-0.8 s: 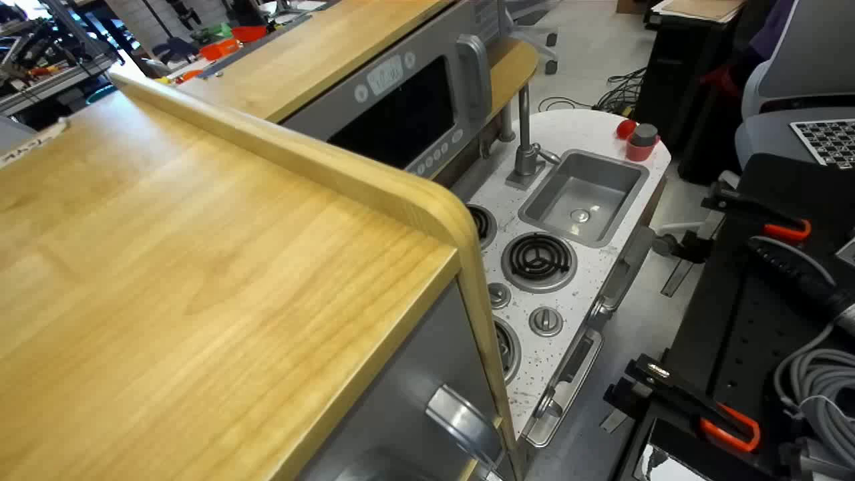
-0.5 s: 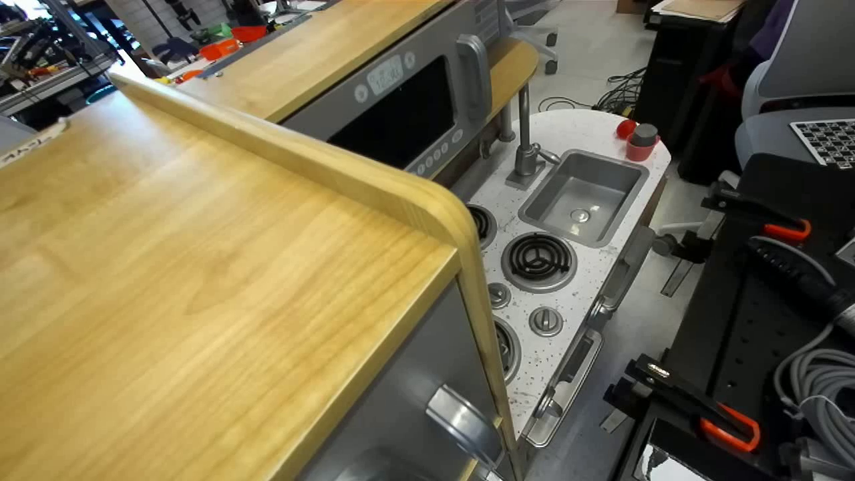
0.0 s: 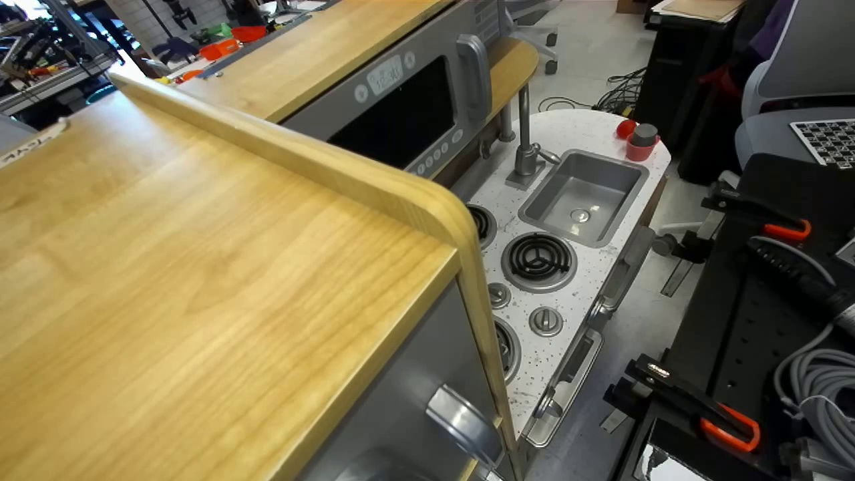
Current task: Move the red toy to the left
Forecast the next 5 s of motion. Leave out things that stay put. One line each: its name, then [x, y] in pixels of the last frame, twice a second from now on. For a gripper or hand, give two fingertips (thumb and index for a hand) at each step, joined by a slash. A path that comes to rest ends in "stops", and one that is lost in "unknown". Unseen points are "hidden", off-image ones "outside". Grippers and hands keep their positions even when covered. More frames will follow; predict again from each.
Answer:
gripper: outside outside outside outside [756, 20]/[699, 37] [721, 56]/[668, 65] [694, 79]/[645, 85] [675, 96]/[630, 99] [664, 112]/[621, 115] [654, 117]/[612, 119] [651, 126]/[609, 128]

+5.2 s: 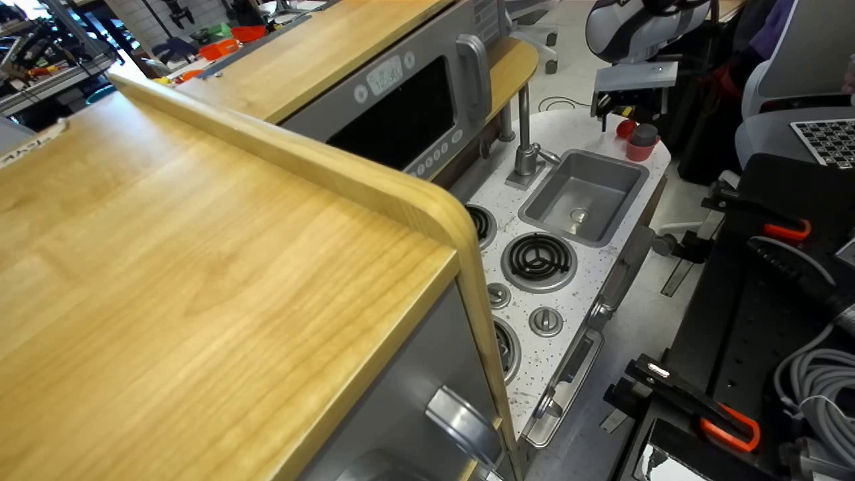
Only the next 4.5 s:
small red round toy: [627, 130] [627, 130] [619, 127] [611, 123] [603, 120] [603, 128] stops
human hand: outside [848, 52]/[836, 92] [835, 46]/[819, 88] [820, 40]/[800, 83] [806, 33]/[782, 77] [799, 42]/[780, 84] [795, 47]/[779, 88] outside outside outside
gripper: [649, 127]/[607, 130] [642, 133]/[614, 134] [637, 133]/[616, 134] [627, 124]/[607, 125] [613, 125]/[594, 127] [612, 133]/[592, 134] [618, 135]/[594, 138] [631, 112]/[589, 119] [672, 51]/[627, 65] outside/[679, 17]

